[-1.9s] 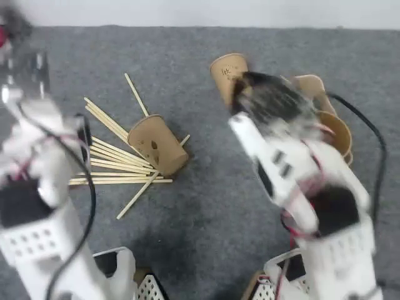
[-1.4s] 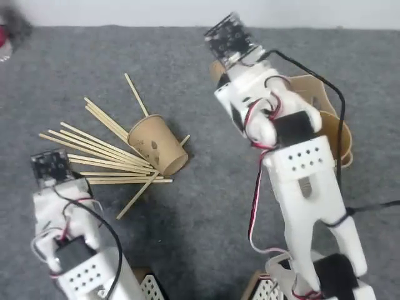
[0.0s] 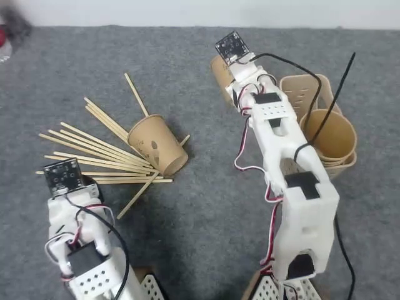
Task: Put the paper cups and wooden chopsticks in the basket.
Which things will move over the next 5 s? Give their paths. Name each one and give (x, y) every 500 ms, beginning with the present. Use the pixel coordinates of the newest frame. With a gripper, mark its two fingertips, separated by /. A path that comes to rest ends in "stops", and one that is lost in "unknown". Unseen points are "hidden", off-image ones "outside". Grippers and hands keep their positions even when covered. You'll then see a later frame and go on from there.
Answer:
brown paper cup: (233, 81) (219, 82) (218, 82) (203, 92) (193, 105) (193, 115) (194, 127) hidden hidden (207, 131) (202, 149)
stained brown paper cup: (158, 145) (158, 145) (158, 145) (158, 145) (158, 145) (158, 146) (136, 161) (123, 173) stops
right gripper: (233, 92)/(250, 83) (224, 92)/(239, 79) (222, 90)/(237, 77) (201, 99)/(214, 85) (189, 107)/(201, 91) (191, 111)/(203, 94) (174, 144)/(180, 125) (176, 140)/(181, 121) (196, 118)/(204, 103) (212, 106)/(221, 94) (214, 124)/(220, 113)

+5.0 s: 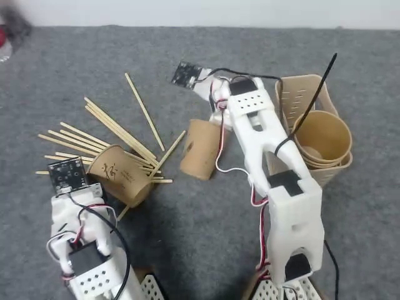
brown paper cup: (202, 149) (194, 175) (185, 178) (187, 176) (186, 176) (191, 161) (273, 131) (326, 143) (324, 137) (322, 136) (320, 138)
right gripper: (214, 124)/(220, 113) (192, 161)/(194, 151) (182, 158)/(184, 143) (191, 156)/(193, 141) (193, 166)/(194, 155) (197, 149)/(200, 140) (270, 142)/(280, 130) (337, 142)/(346, 134) (338, 139)/(348, 132) (327, 134)/(338, 127) (319, 134)/(332, 127)

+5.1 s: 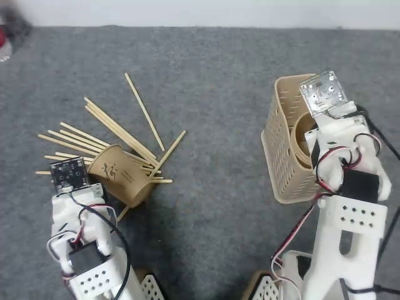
stained brown paper cup: (121, 176) (121, 175) (118, 180) (102, 205) (81, 240) (79, 241) (87, 240) (106, 229) (114, 209) (139, 221) (139, 211)
left gripper: (81, 181)/(93, 177) (81, 181)/(94, 175) (62, 172)/(85, 163) (38, 163)/(68, 156) (37, 176)/(61, 182) (16, 221)/(34, 233) (35, 234)/(51, 245) (70, 229)/(80, 234) (94, 187)/(93, 195) (127, 199)/(131, 206) (127, 193)/(132, 200)
right gripper: (317, 134)/(331, 127) (301, 155)/(318, 148) (277, 185)/(291, 179) (273, 186)/(285, 183) (268, 192)/(279, 185) (263, 194)/(276, 187) stops

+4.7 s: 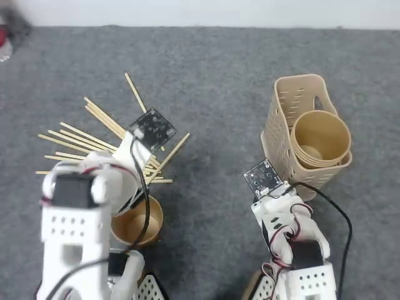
brown paper cup: (320, 138) (320, 138) (320, 138) (317, 139) (310, 141) (316, 140) (325, 137) stops
stained brown paper cup: (137, 221) (141, 203) (144, 185) (164, 166) (203, 146) (231, 131) (256, 131) (269, 142) (260, 153) (268, 158) (285, 147)
stack of brown paper cups: (318, 142) (318, 142) (318, 142) (315, 143) (309, 145) (314, 144) (322, 142) stops
left gripper: (125, 201)/(129, 208) (129, 186)/(134, 193) (133, 171)/(138, 177) (150, 152)/(157, 158) (184, 127)/(191, 136) (210, 109)/(216, 120) (237, 107)/(242, 120) (253, 120)/(257, 131) (244, 133)/(249, 146) (213, 127)/(247, 160) (158, 121)/(205, 155)
right gripper: (262, 194)/(275, 187) (263, 194)/(275, 187) (263, 194)/(276, 186) (267, 187)/(284, 177) (275, 171)/(301, 158) (294, 172)/(330, 156) (310, 181)/(350, 165) (296, 167)/(331, 151) (274, 142)/(298, 127) (284, 158)/(296, 140) (306, 142)/(318, 133)

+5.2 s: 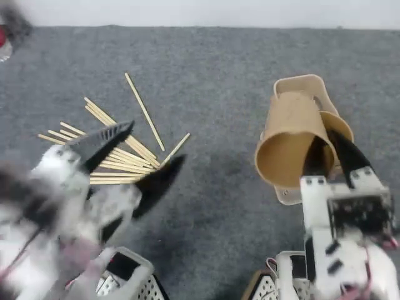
brown paper cup: (323, 138) (323, 138) (322, 138) (322, 138) (324, 137) (317, 137) (300, 139) (287, 142) (294, 138) (306, 133) (312, 131)
stained brown paper cup: (295, 141) (314, 146) (327, 127) (331, 124) (329, 130) (320, 134) (300, 136) (287, 140) (294, 135) (307, 130) (314, 128)
beige plastic basket: (304, 139) (304, 139) (304, 139) (304, 138) (305, 137) (300, 136) (287, 134) (277, 134) (282, 134) (290, 133) (292, 132)
stack of brown paper cups: (320, 142) hidden (320, 142) (321, 142) (321, 141) (315, 140) (299, 141) (287, 144) (293, 141) (303, 137) (309, 135)
left gripper: (134, 121)/(186, 155) (89, 158)/(123, 154) (98, 175)/(129, 171) (102, 182)/(132, 178) (103, 182)/(132, 179) (103, 182)/(132, 179) (103, 182)/(132, 179) (103, 182)/(132, 179) (103, 182)/(132, 179) (103, 182)/(132, 179) (111, 180)/(140, 181)
right gripper: (318, 137)/(331, 130) (335, 138)/(347, 131) (344, 132)/(357, 129) (342, 129)/(356, 127) (332, 128)/(348, 127) (319, 128)/(337, 126) (304, 131)/(322, 126) (293, 133)/(311, 126) (294, 133)/(316, 123) (325, 110)/(356, 103) (328, 114)/(357, 110)

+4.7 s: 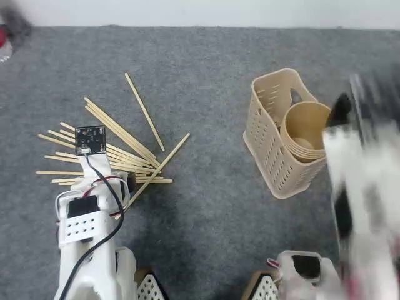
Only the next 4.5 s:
brown paper cup: (309, 133) (314, 130) (320, 127) (323, 125) stops
stained brown paper cup: (311, 129) (316, 127) (322, 124) (326, 122) stops
stack of brown paper cups: (306, 137) (311, 134) (317, 132) stops
wooden chopstick: (152, 176) (152, 176) (152, 176) (152, 176) (152, 176) (154, 176) (159, 159) (176, 119) (227, 90) (277, 61)
wooden chopstick: (107, 179) (107, 179) (107, 179) (107, 179) (107, 179) (108, 187) (108, 198) stops
wooden chopstick: (116, 182) (116, 182) (116, 182) (116, 182) (116, 182) (117, 187) (123, 196) (128, 201) hidden hidden
left gripper: (103, 182)/(132, 179) (117, 178)/(144, 183) (130, 173)/(156, 187) (141, 169)/(164, 186) (146, 169)/(168, 186) (149, 170)/(165, 182) (157, 158)/(163, 164) (172, 119)/(177, 125) (226, 83)/(233, 90) (281, 48)/(288, 55)
right gripper: (344, 94)/(379, 89) (316, 128)/(342, 124) (289, 162)/(306, 158) (274, 177)/(288, 172) stops

